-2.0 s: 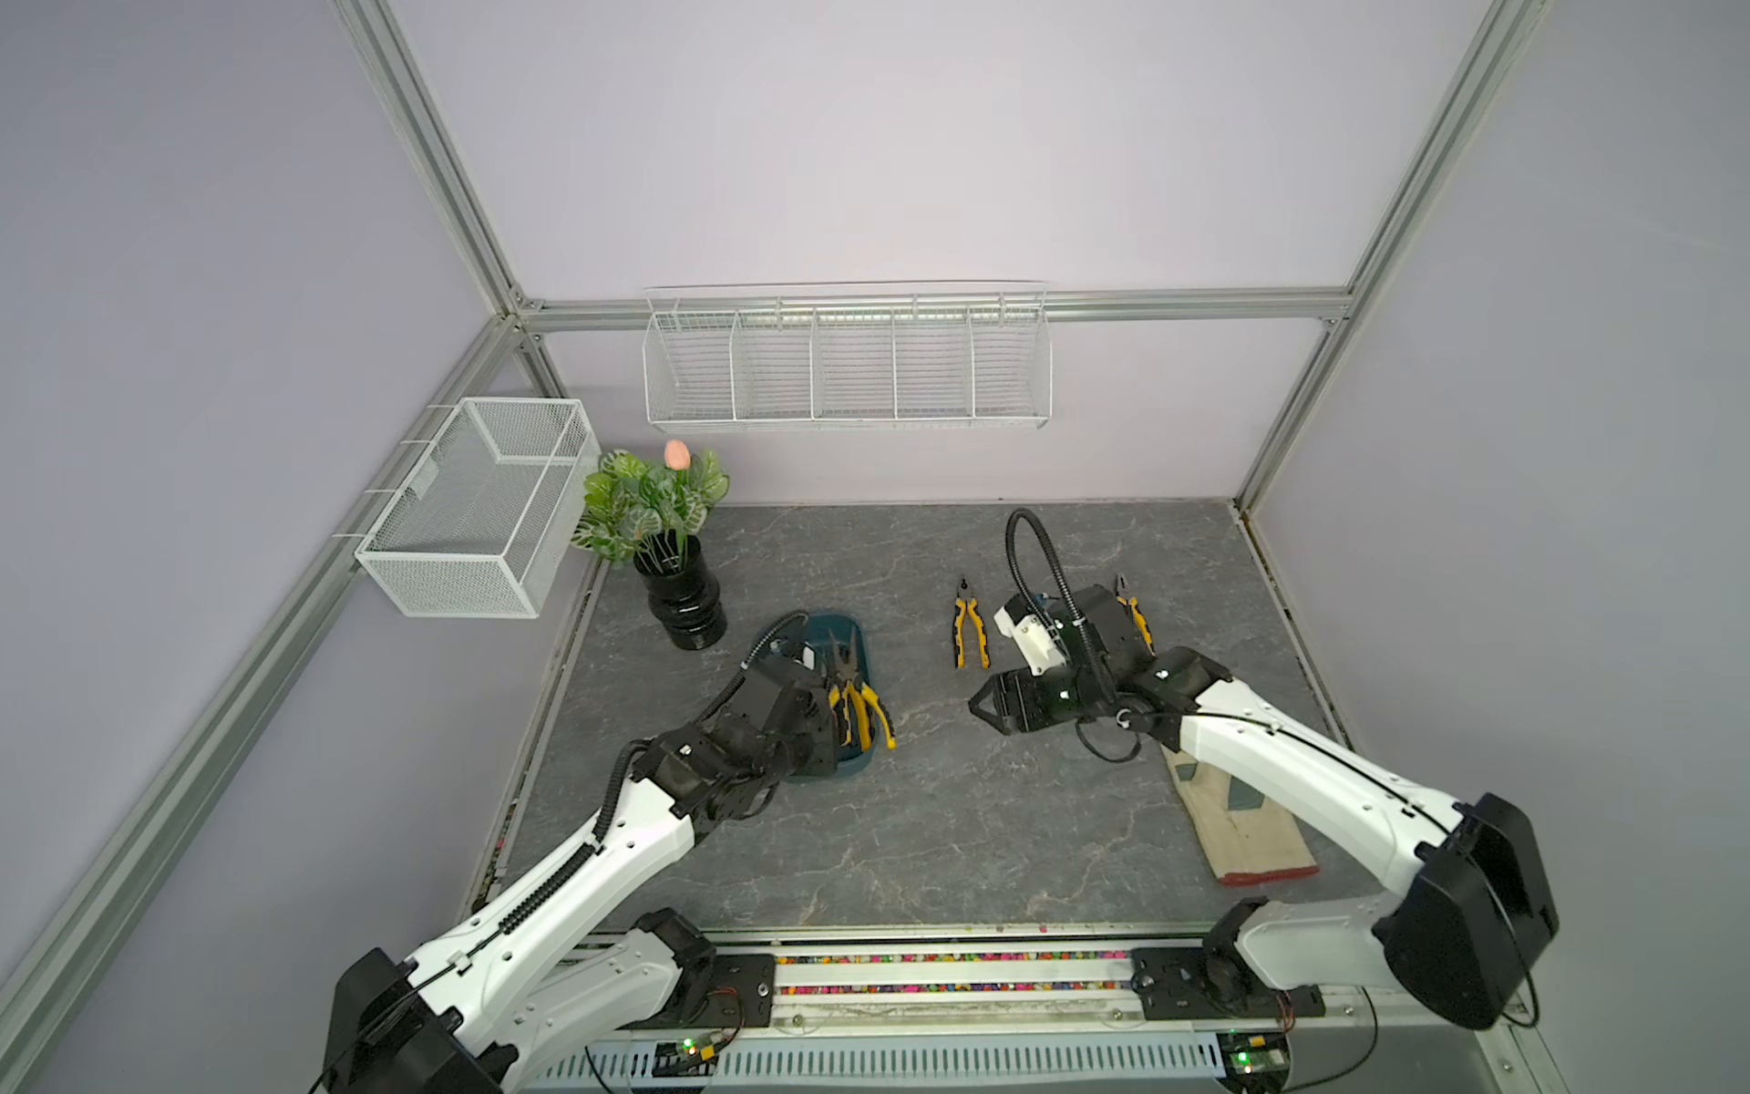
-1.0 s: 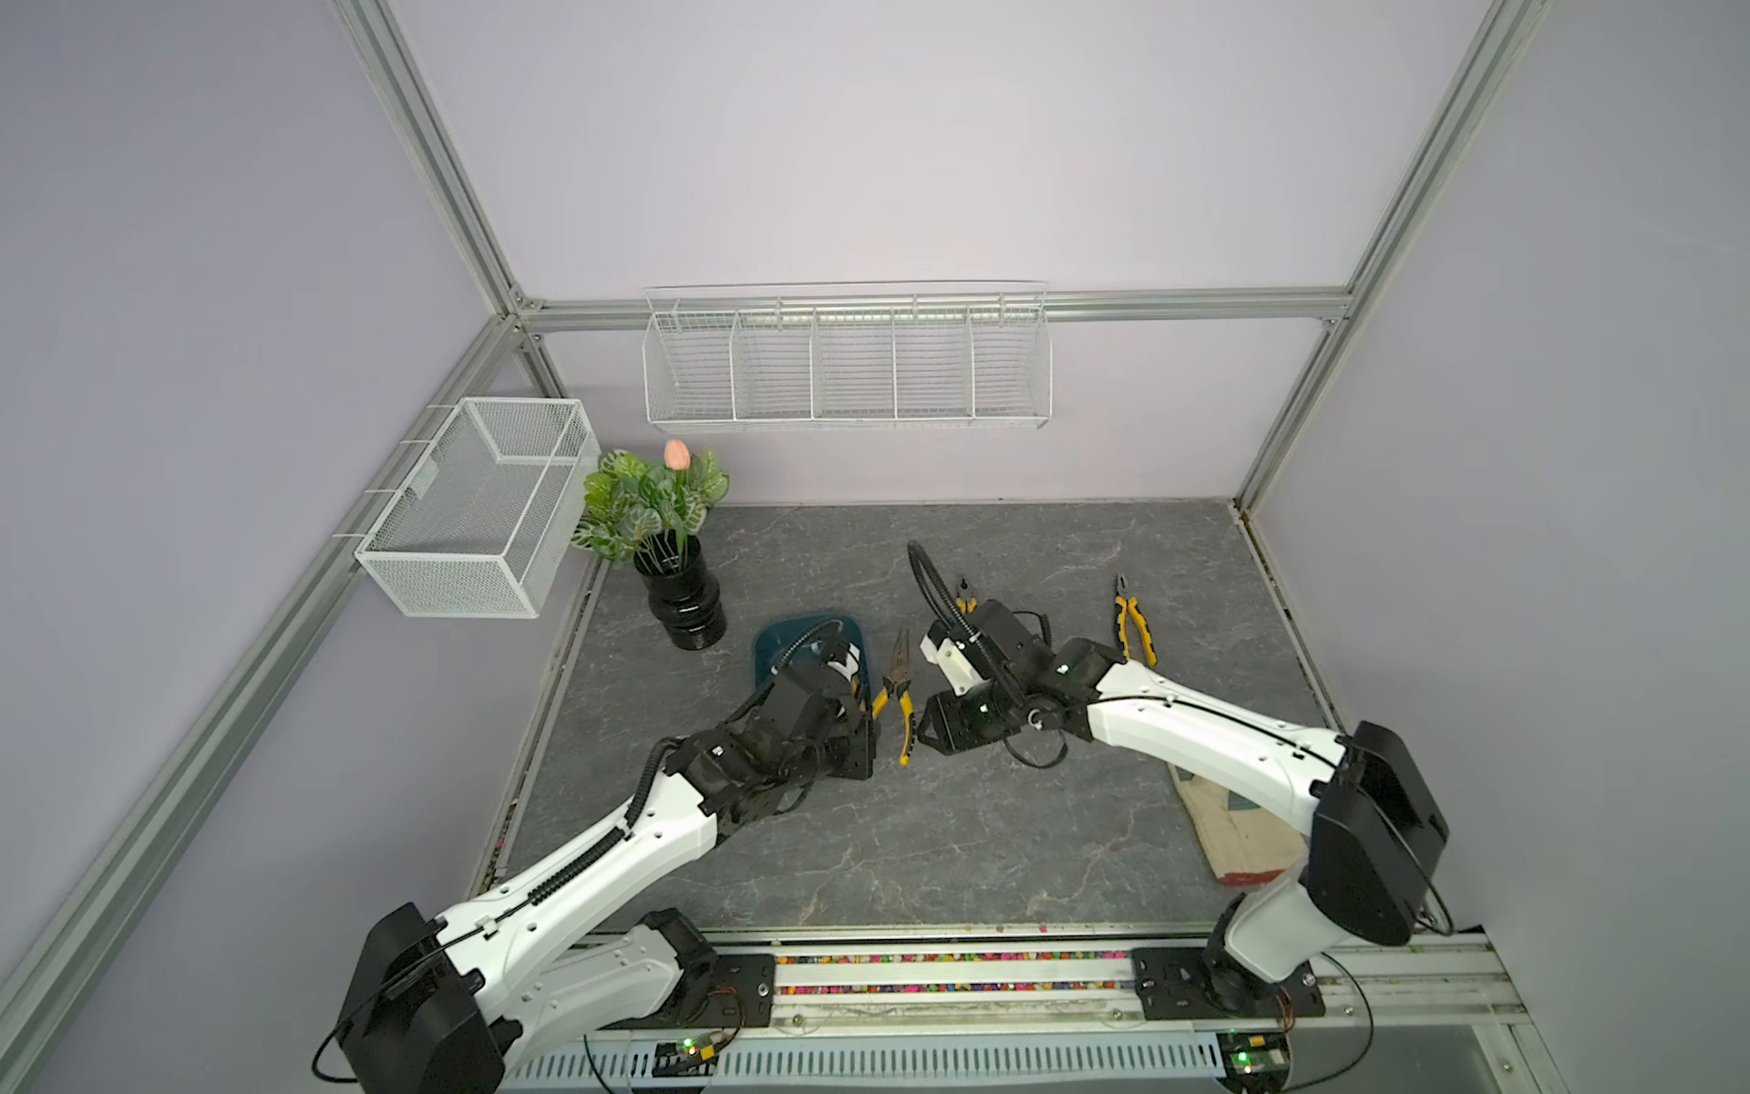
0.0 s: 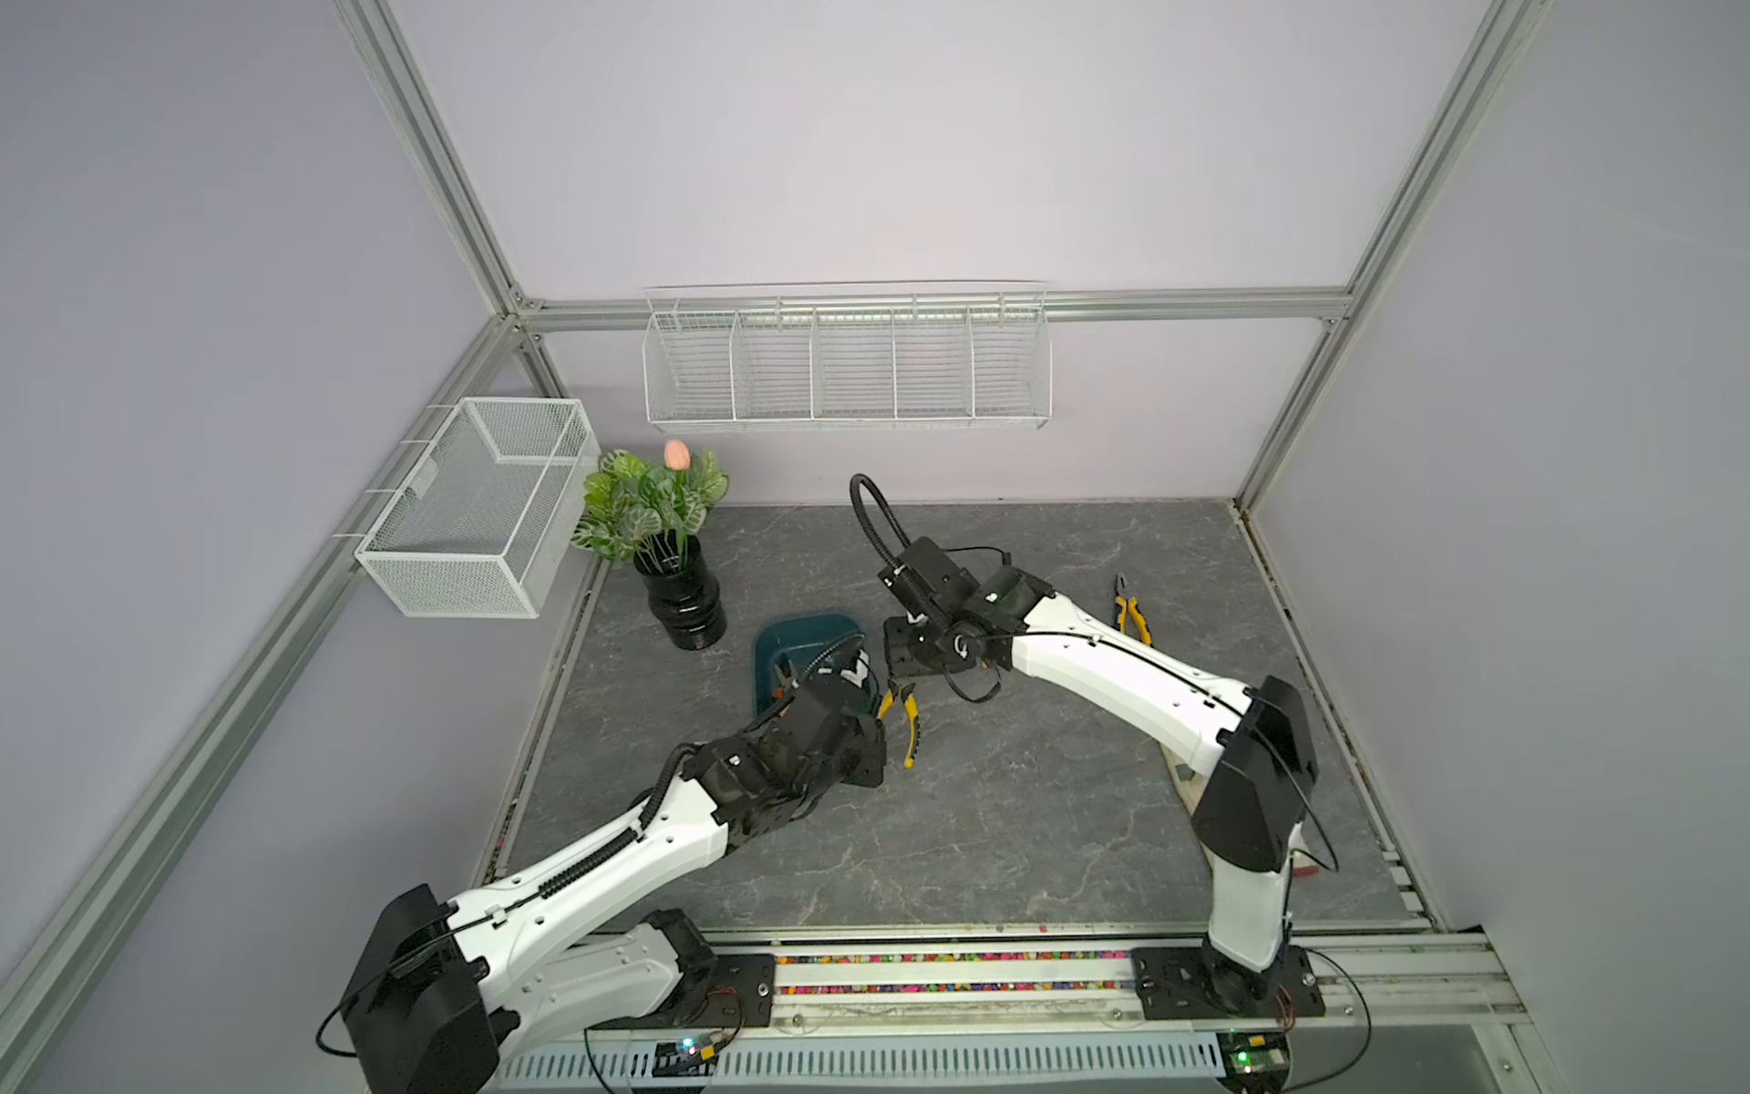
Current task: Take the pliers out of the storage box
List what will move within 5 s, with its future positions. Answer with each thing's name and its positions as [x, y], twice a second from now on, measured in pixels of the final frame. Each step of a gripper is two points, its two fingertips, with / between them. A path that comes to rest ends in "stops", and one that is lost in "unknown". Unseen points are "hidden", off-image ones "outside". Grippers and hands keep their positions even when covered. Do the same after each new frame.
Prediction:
yellow-black long-nose pliers: [897, 706] [892, 703] [894, 708] [894, 708] [903, 710] [968, 680] [1041, 637] [1019, 632] stops
robot's left gripper: [873, 728]/[880, 729] [869, 726]/[876, 727] [871, 732]/[879, 733] [865, 732]/[873, 733] [869, 729]/[876, 730] [851, 709]/[911, 720] stops
robot's right gripper: [889, 656]/[921, 653] [886, 666]/[910, 667] [895, 676]/[914, 677] [886, 678]/[908, 680] [890, 673]/[904, 675] [977, 645]/[990, 647] [1034, 597]/[1045, 597] [1004, 600]/[1015, 599] [1002, 596]/[1012, 594] [1007, 600]/[1017, 599] [1005, 606]/[1025, 605]

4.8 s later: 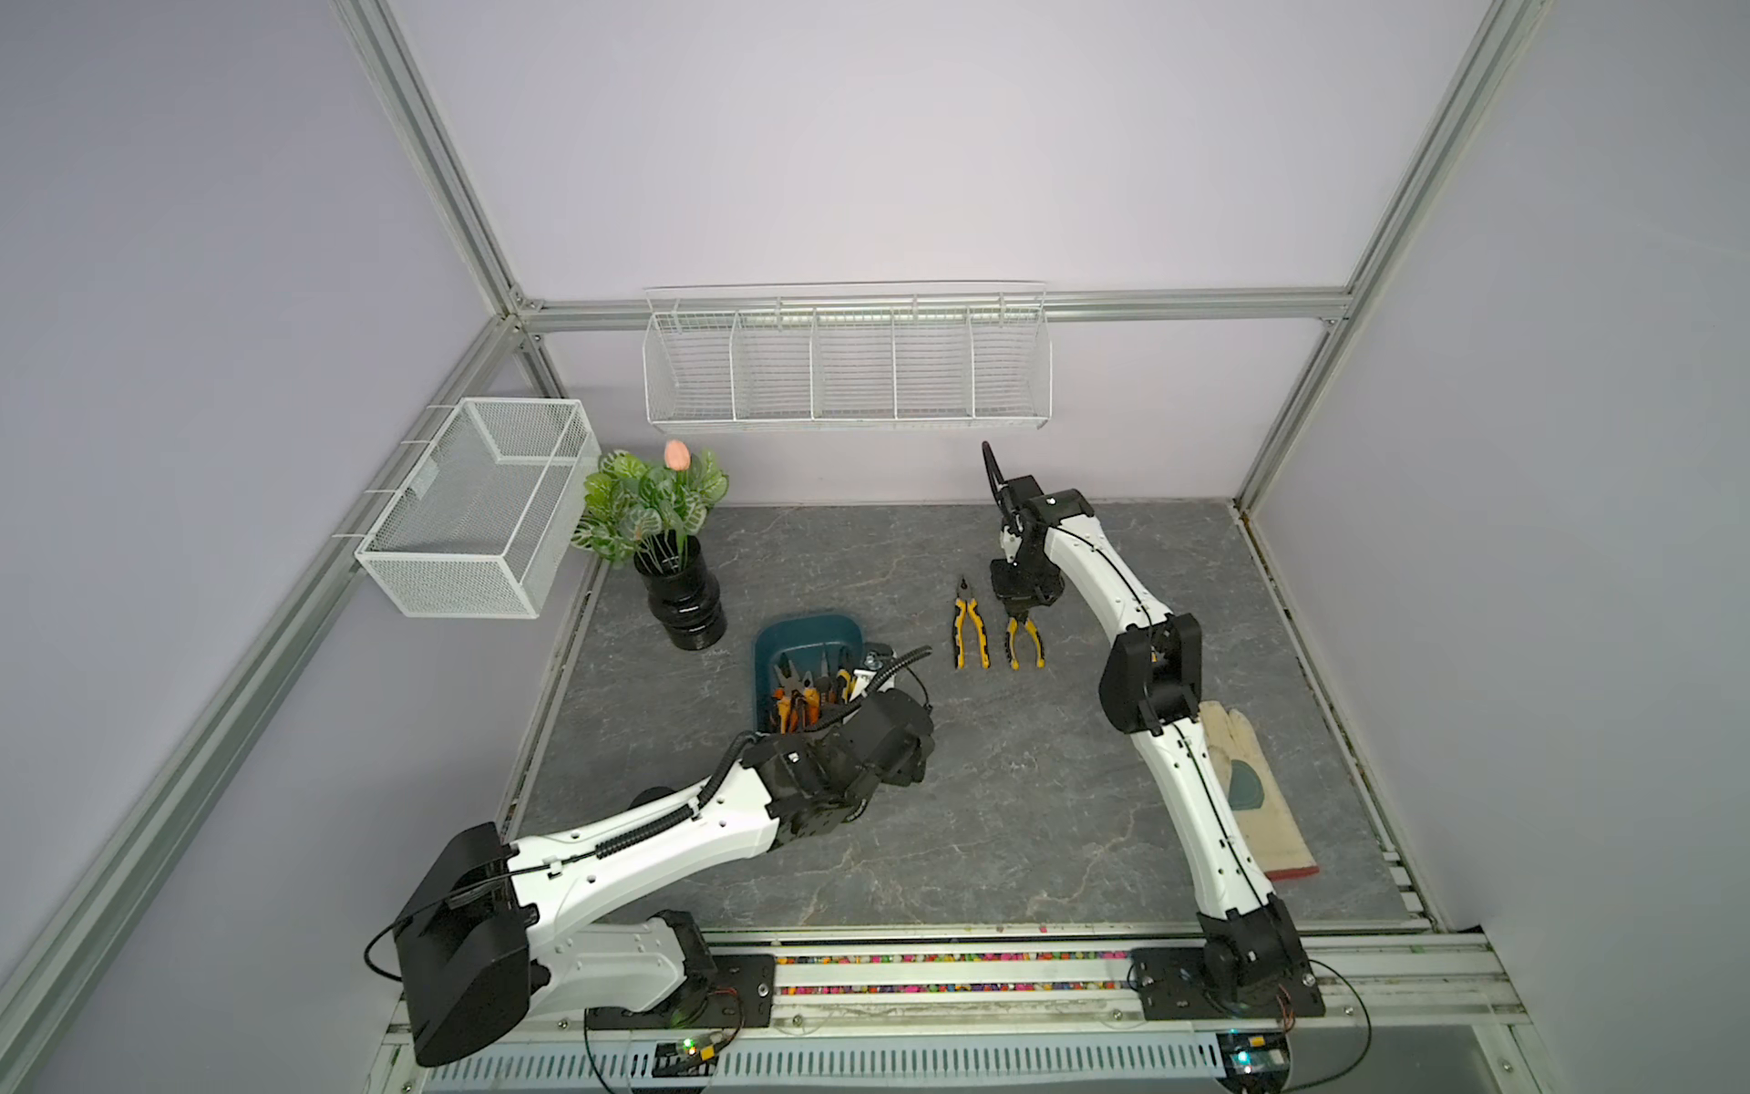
orange-handled pliers: [807, 703] [807, 703] hidden hidden hidden hidden [834, 673] [849, 686] [849, 687] [854, 692] [863, 700]
robot's left gripper: [860, 714]/[918, 725] [854, 713]/[914, 724] [823, 719]/[887, 724] [795, 714]/[832, 710] [811, 724]/[819, 723] [804, 713]/[808, 712] [797, 704]/[802, 704] [820, 716]/[825, 716] [826, 714]/[831, 714] [839, 736]/[844, 737] [841, 729]/[847, 730]
robot's right gripper: [1010, 606]/[1021, 605] [998, 604]/[1027, 603] [1050, 553]/[1085, 554] [1038, 696]/[1073, 691] [1053, 727]/[1088, 724] [1042, 741]/[1076, 738] [1001, 759]/[1034, 752] [929, 720]/[962, 710] [880, 707]/[914, 696] [887, 614]/[922, 612] [881, 639]/[910, 644]

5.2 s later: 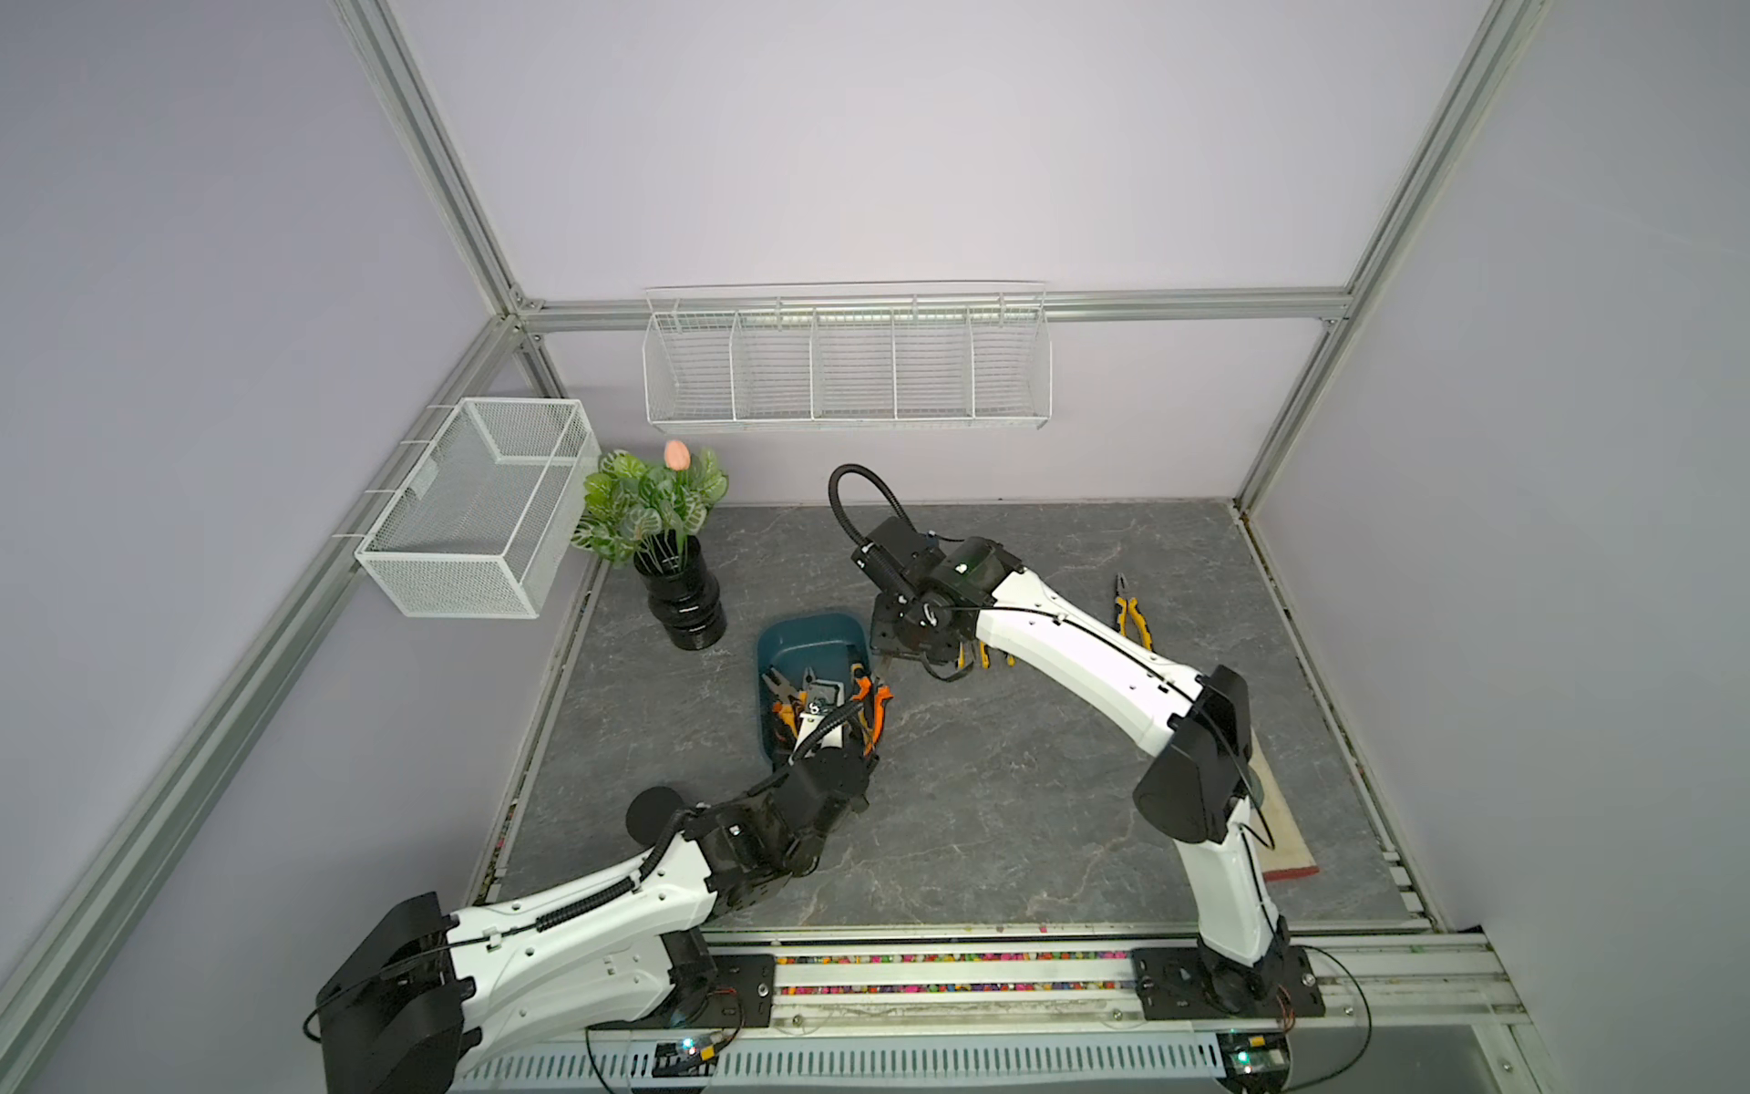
orange-handled pliers: [867, 703] [869, 703] [873, 706] [877, 707] [884, 704] [996, 640] [1072, 612] stops
robot's left gripper: [838, 726]/[844, 727] [837, 725]/[843, 726] [841, 731]/[846, 732] [846, 726]/[852, 727] [844, 728]/[850, 729] [816, 699]/[878, 705] [821, 715]/[883, 724] stops
robot's right gripper: [885, 639]/[917, 644] [873, 657]/[896, 662] [871, 677]/[889, 682] [870, 673]/[892, 679] [872, 670]/[882, 674] [993, 605]/[1004, 607] [1072, 572]/[1082, 572] [1049, 588]/[1057, 588] [1056, 593]/[1064, 593] stops

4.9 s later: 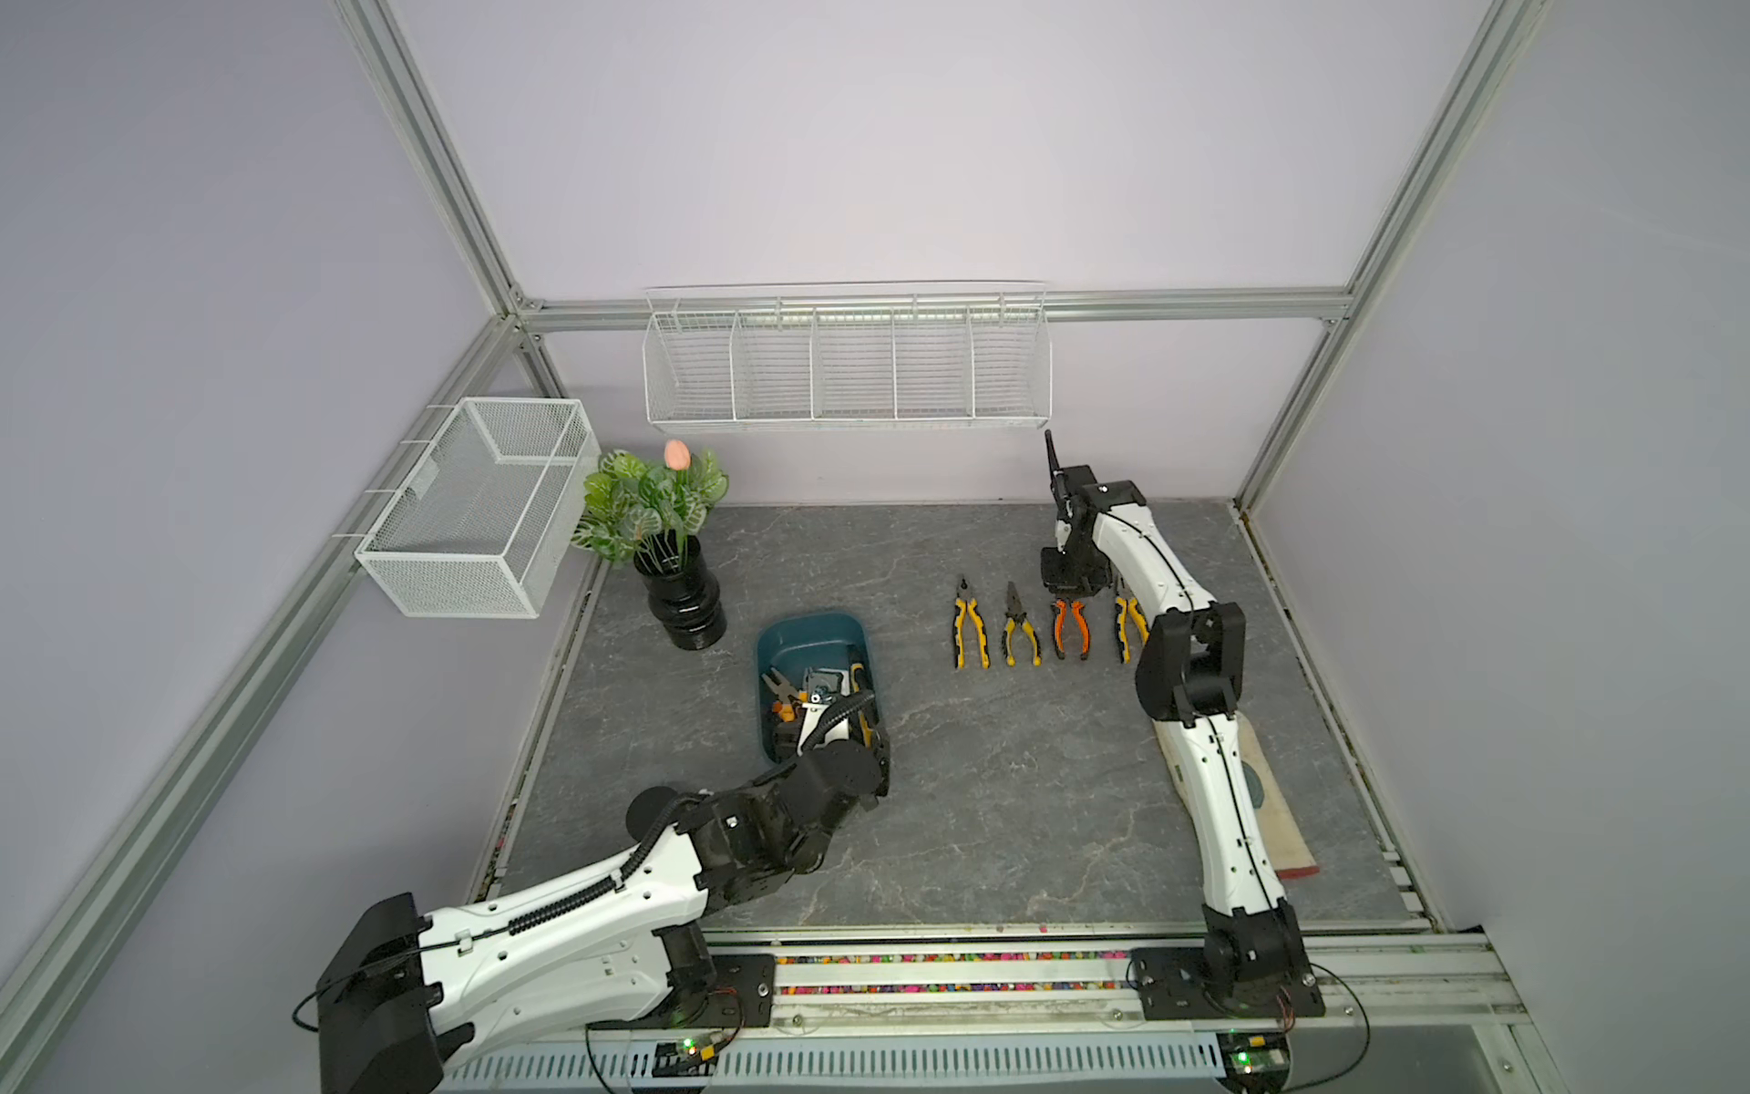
robot's left gripper: [821, 715]/[882, 724] [822, 717]/[883, 725] [822, 717]/[883, 725] [822, 717]/[883, 725] [822, 717]/[883, 725] [791, 714]/[855, 717] [777, 703]/[817, 698] [803, 723]/[839, 709] [775, 740]/[810, 720] [781, 724]/[813, 703] [788, 719]/[818, 702]
robot's right gripper: [1061, 596]/[1070, 596] [1067, 599]/[1084, 599] [1066, 599]/[1080, 600] [1066, 599]/[1078, 600] [1053, 598]/[1080, 599] [1064, 546]/[1100, 546] [1022, 742]/[1059, 733] [1037, 770]/[1074, 763] [1038, 776]/[1074, 769] stops

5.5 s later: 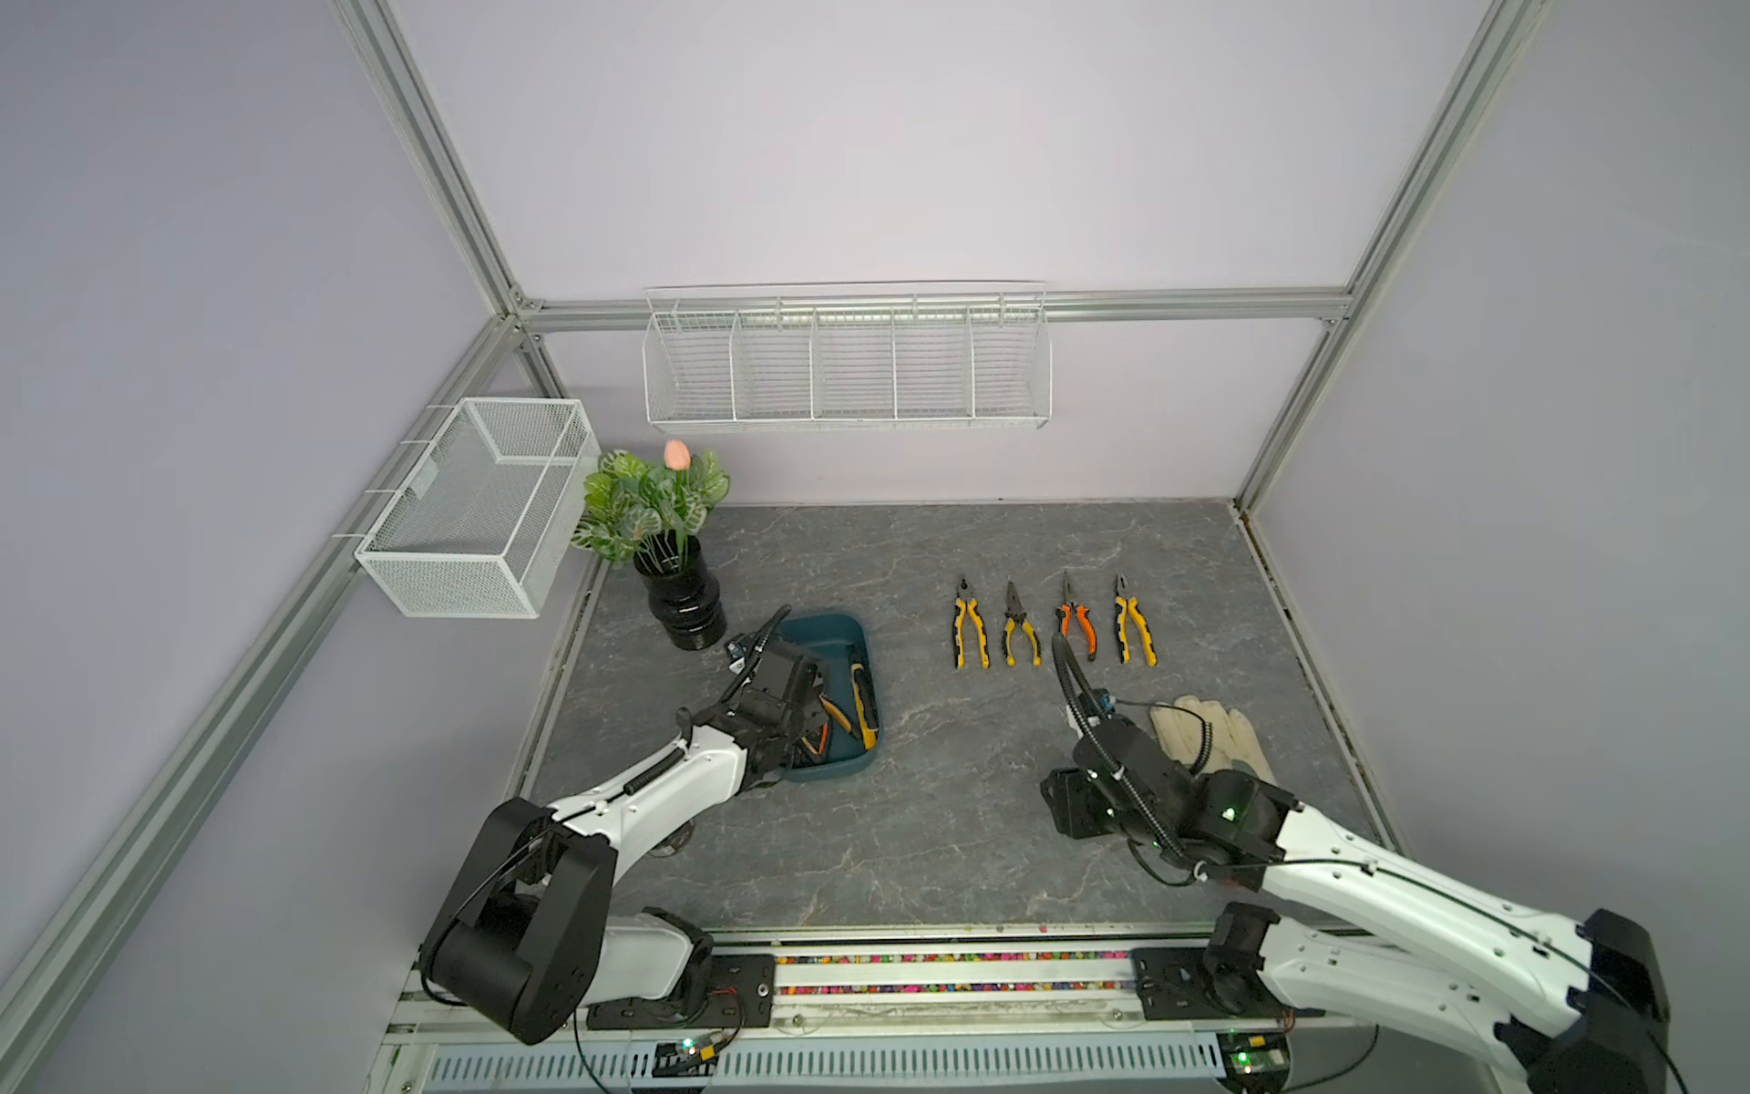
amber-and-gray combination pliers: hidden hidden hidden hidden [824, 677] [870, 706] [887, 722] [895, 720] [898, 712] [904, 704] [907, 692]
robot's left gripper: [794, 705]/[797, 704] [782, 719]/[800, 710] [791, 734]/[806, 727] [798, 725]/[804, 723] [804, 680]/[811, 680] [863, 716]/[869, 717] [881, 734]/[887, 736] [884, 722]/[891, 724] [887, 720]/[893, 721] [881, 707]/[909, 713] [882, 708]/[907, 713]
robot's right gripper: [1044, 786]/[1080, 781] [1045, 791]/[1082, 786] [1047, 799]/[1083, 794] [1036, 798]/[1072, 792] [1006, 773]/[1043, 764] [921, 686]/[955, 674] [897, 656]/[929, 649] [888, 673]/[913, 671] [888, 677]/[892, 677] [898, 667]/[903, 667] [908, 648]/[912, 649]

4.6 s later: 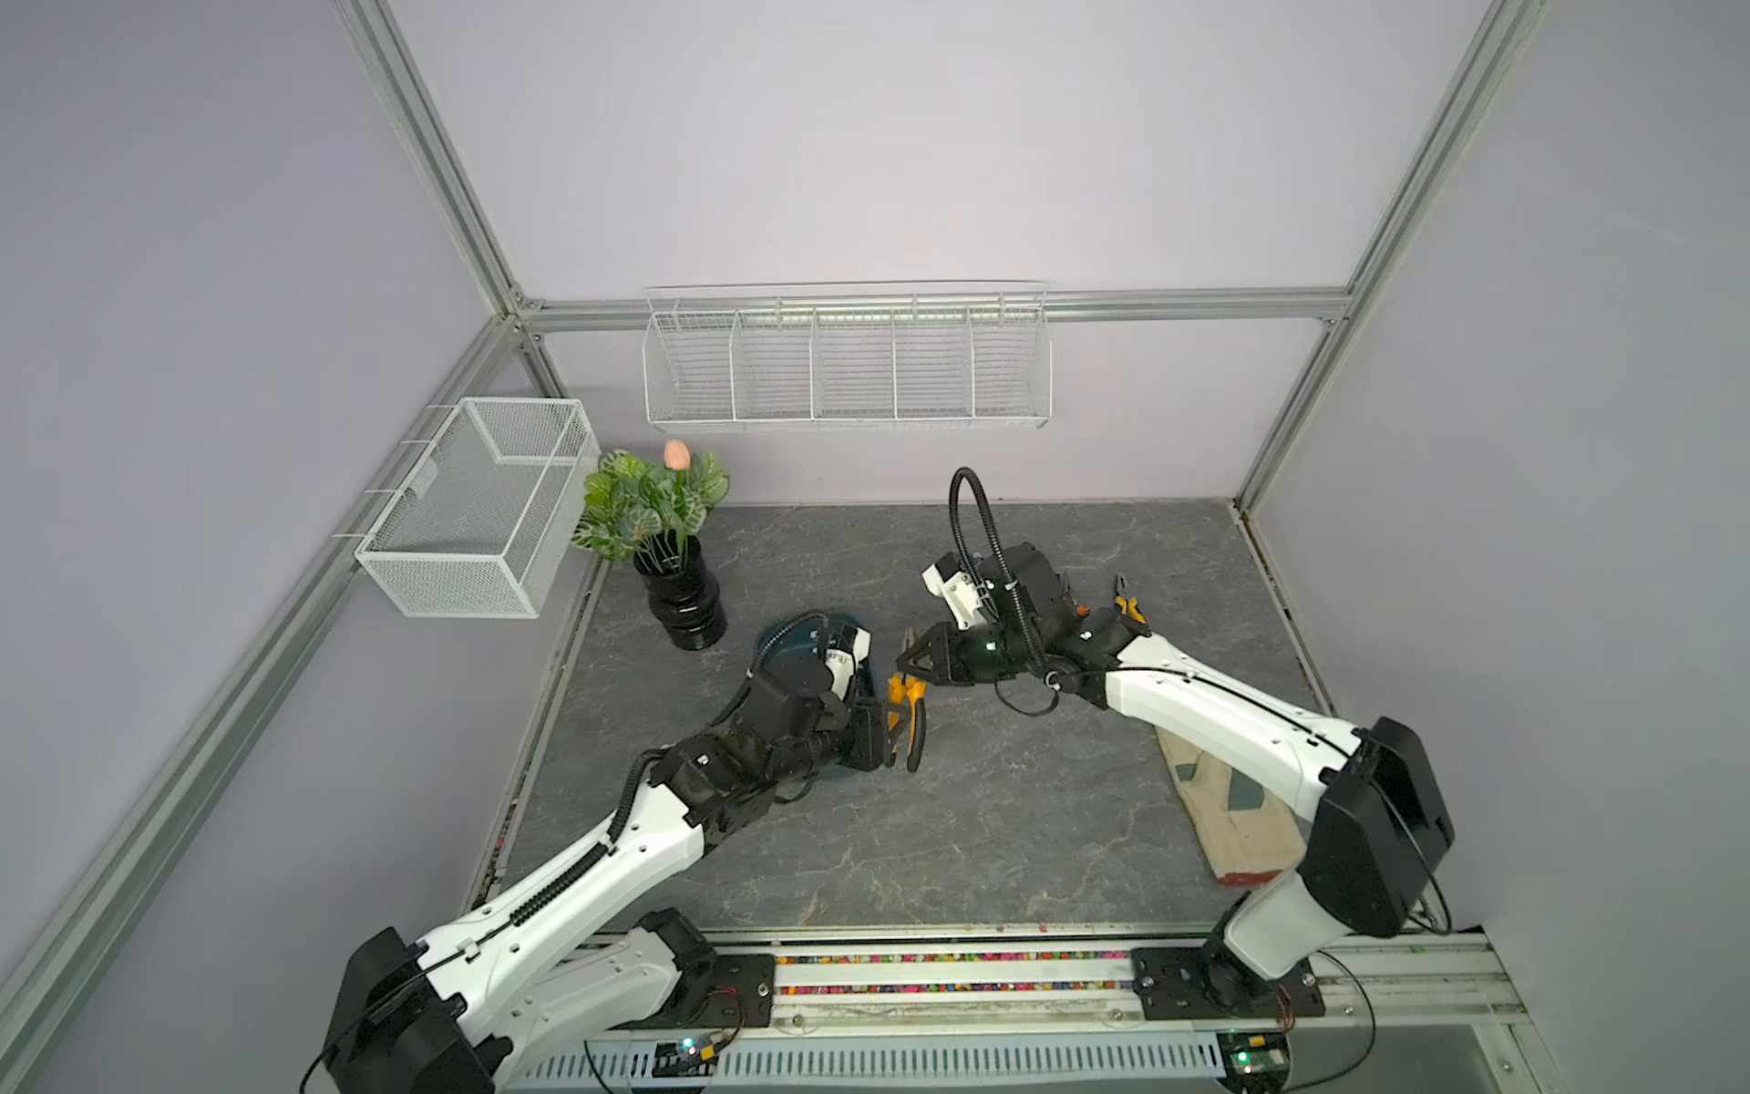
amber-and-gray combination pliers: [905, 703] [908, 690] [911, 678] [907, 681] [899, 689] [890, 696] [886, 690] [896, 695] [910, 690] [943, 697] [959, 718]
robot's left gripper: [883, 706]/[908, 711] [882, 708]/[907, 713] [883, 712]/[907, 717] [891, 713]/[899, 714] [893, 715]/[901, 716] [867, 731]/[876, 733] [853, 712]/[862, 713] [859, 708]/[868, 710] [866, 706]/[875, 707] [816, 691]/[867, 690] [805, 709]/[854, 709]
robot's right gripper: [899, 664]/[903, 664] [909, 644]/[913, 644] [907, 639]/[910, 639] [905, 640]/[909, 640] [909, 642]/[913, 642] [927, 630]/[955, 629] [901, 652]/[935, 656] [895, 650]/[923, 655] [901, 645]/[915, 648] [992, 636]/[1007, 636] [968, 711]/[982, 708]

